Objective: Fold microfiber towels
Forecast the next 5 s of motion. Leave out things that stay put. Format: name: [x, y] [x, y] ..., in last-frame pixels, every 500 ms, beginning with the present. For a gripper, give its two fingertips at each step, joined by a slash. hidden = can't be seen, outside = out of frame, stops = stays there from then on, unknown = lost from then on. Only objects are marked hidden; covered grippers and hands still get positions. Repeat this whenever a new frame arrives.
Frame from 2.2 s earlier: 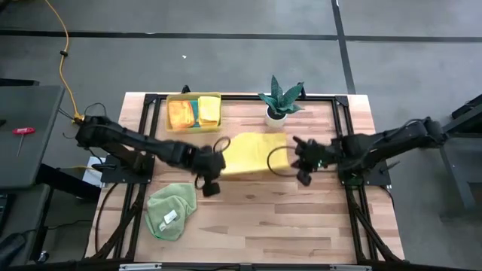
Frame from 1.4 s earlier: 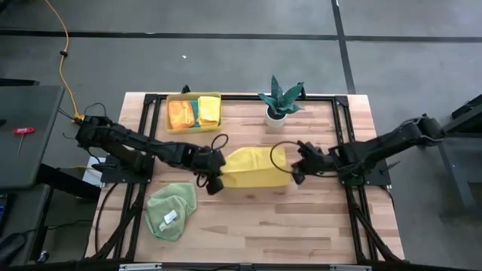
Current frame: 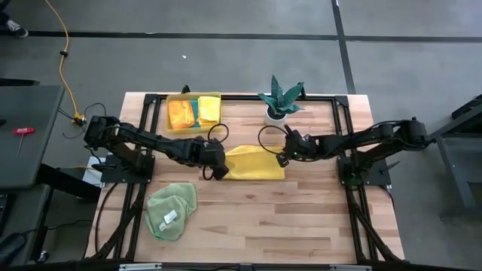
yellow microfiber towel: [252, 163] [252, 163] [252, 163] [251, 163] [251, 163] [260, 163] [285, 165] [284, 166] [276, 164] [271, 163] [269, 161]
robot's left gripper: [218, 157]/[218, 157] [216, 147]/[218, 150] [211, 142]/[216, 149] [229, 157]/[231, 165] stops
robot's right gripper: [283, 150]/[283, 150] [283, 148]/[285, 147] [287, 160]/[295, 156] [282, 164]/[290, 163] [275, 165]/[284, 164] [283, 164]/[284, 164] [312, 166]/[312, 166] [306, 161]/[306, 161] [280, 162]/[280, 162] [272, 163]/[272, 163] [263, 147]/[268, 150]

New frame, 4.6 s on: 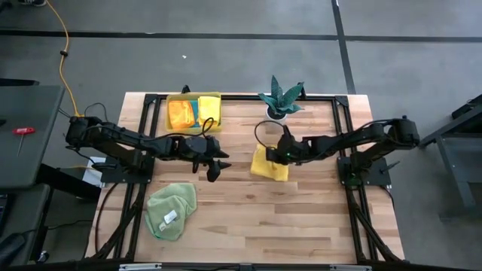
yellow microfiber towel: [270, 163] [269, 160] [268, 160] [268, 160] [285, 162] [307, 165] [296, 167] [285, 169] [276, 170] [272, 172] [268, 173]
robot's left gripper: [229, 157]/[231, 165] [229, 158]/[231, 165] [229, 159]/[231, 166] [229, 159]/[231, 166] [229, 159]/[231, 166] [229, 159]/[231, 166] [229, 159]/[232, 166] [231, 155]/[234, 162] [248, 169]/[250, 177] [253, 175]/[254, 177] [254, 176]/[254, 176]
robot's right gripper: [270, 159]/[270, 159] [261, 145]/[266, 147] [286, 160]/[294, 161] [279, 166]/[286, 168] [285, 167]/[286, 167] [320, 167]/[320, 167] [314, 168]/[314, 168] [297, 168]/[297, 168] [286, 169]/[286, 169] [281, 169]/[281, 169] [273, 170]/[273, 170]

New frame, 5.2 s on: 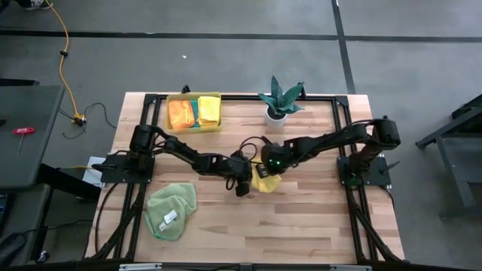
robot's left gripper: [254, 176]/[254, 176] [254, 176]/[254, 176] [253, 175]/[253, 175] [254, 175]/[254, 175] [253, 175]/[253, 175] [253, 177]/[253, 177] [233, 159]/[233, 159] [222, 157]/[222, 157] stops
robot's right gripper: [268, 173]/[268, 173] [259, 173]/[262, 173] [256, 173]/[262, 171] [279, 174]/[280, 174] [263, 185]/[263, 185] [257, 184]/[257, 184] [268, 169]/[268, 169] [279, 173]/[282, 173] [266, 179]/[273, 181] [259, 176]/[266, 180] [264, 168]/[264, 169]

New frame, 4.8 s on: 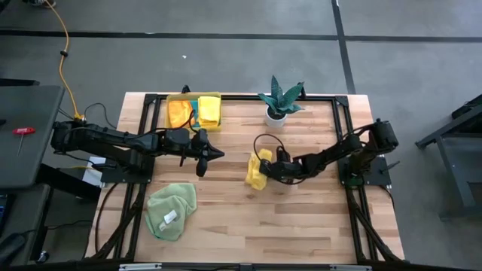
yellow microfiber towel: [259, 169] [258, 165] [252, 167] [251, 167] [251, 167] [249, 166] [222, 149] [205, 110] [204, 107] [204, 104] [199, 103]
robot's left gripper: [224, 155]/[224, 155] [226, 152]/[226, 152] [228, 136]/[229, 143] [242, 151]/[239, 164] [245, 155]/[241, 169] [241, 161]/[240, 162] [215, 142]/[215, 143] [195, 107]/[195, 107] [199, 105]/[199, 105] [201, 104]/[201, 104] [187, 107]/[187, 107]
robot's right gripper: [263, 171]/[267, 173] [259, 168]/[260, 168] [259, 169]/[259, 169] [256, 168]/[256, 168] [256, 168]/[256, 168] [255, 168]/[255, 167] [267, 159]/[267, 151] [267, 153]/[268, 143] [266, 152]/[268, 143] stops

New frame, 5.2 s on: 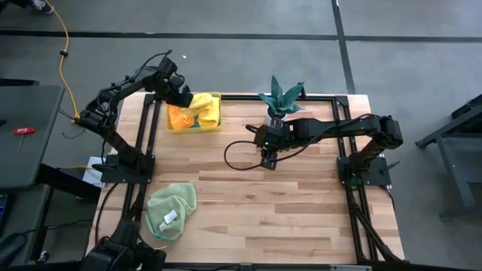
robot's left gripper: [183, 107]/[183, 107] [184, 105]/[186, 105] [181, 96]/[189, 100] [193, 98]/[199, 104] [201, 156]/[203, 164] [171, 208]/[169, 219] [156, 221]/[157, 231] [149, 224]/[151, 234] [151, 225]/[150, 236] [158, 223]/[158, 232] [160, 222]/[160, 223]
robot's right gripper: [261, 150]/[264, 142] [261, 150]/[264, 142] [260, 150]/[262, 141] [264, 153]/[265, 144] [277, 163]/[279, 154] [280, 168]/[284, 162] [280, 168]/[284, 162] [280, 169]/[283, 163] [280, 165]/[284, 158] stops

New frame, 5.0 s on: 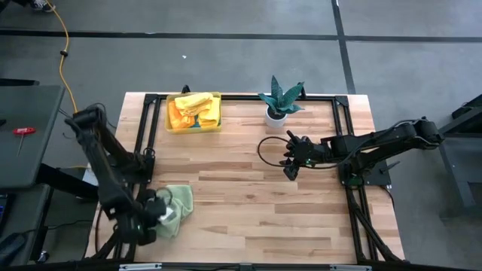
light green microfiber towel: [169, 209] [185, 192] [214, 182] stops
robot's left gripper: [160, 222]/[160, 223] [199, 171]/[199, 171] [237, 159]/[237, 159] [249, 156]/[252, 163] [231, 162]/[233, 172] [220, 189]/[222, 199] [215, 193]/[218, 202] [215, 194]/[218, 202] [207, 199]/[210, 208] [205, 214]/[208, 225] [201, 204]/[206, 213]
robot's right gripper: [280, 162]/[284, 156] [271, 160]/[275, 154] [268, 162]/[270, 157] [268, 162]/[270, 157] [272, 165]/[275, 158] [268, 163]/[269, 155] [263, 156]/[264, 148] [261, 154]/[262, 150] [264, 153]/[264, 153] stops

